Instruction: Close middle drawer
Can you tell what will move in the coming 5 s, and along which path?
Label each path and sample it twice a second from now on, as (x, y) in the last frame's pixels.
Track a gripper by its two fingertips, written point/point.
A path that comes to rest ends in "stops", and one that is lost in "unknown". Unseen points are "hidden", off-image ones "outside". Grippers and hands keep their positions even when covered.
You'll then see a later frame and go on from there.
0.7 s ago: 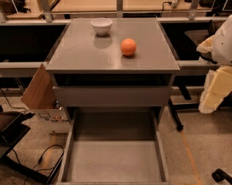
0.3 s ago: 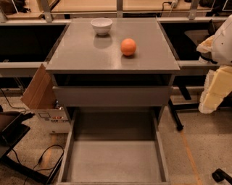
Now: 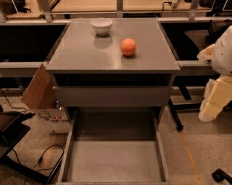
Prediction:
robot gripper: (198, 57)/(203, 119) (199, 103)/(199, 136) (200, 144)/(199, 158) (200, 171)/(200, 175) (196, 173)/(196, 178) (184, 182)/(185, 183) outside outside outside outside outside

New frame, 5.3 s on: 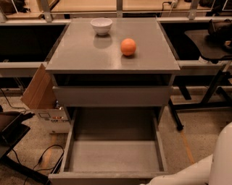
gray middle drawer: (113, 144) (113, 139) (113, 133) (113, 131) (113, 129) (113, 129) (113, 126) (113, 122) (113, 119) stops
robot gripper: outside (120, 184)/(121, 184) (119, 176)/(119, 179) (114, 161)/(115, 163) (112, 151)/(113, 153) (113, 149)/(113, 151) (113, 142)/(114, 144) (115, 134)/(116, 136) (119, 126)/(119, 129) (119, 130)/(120, 132) (123, 139)/(123, 142)

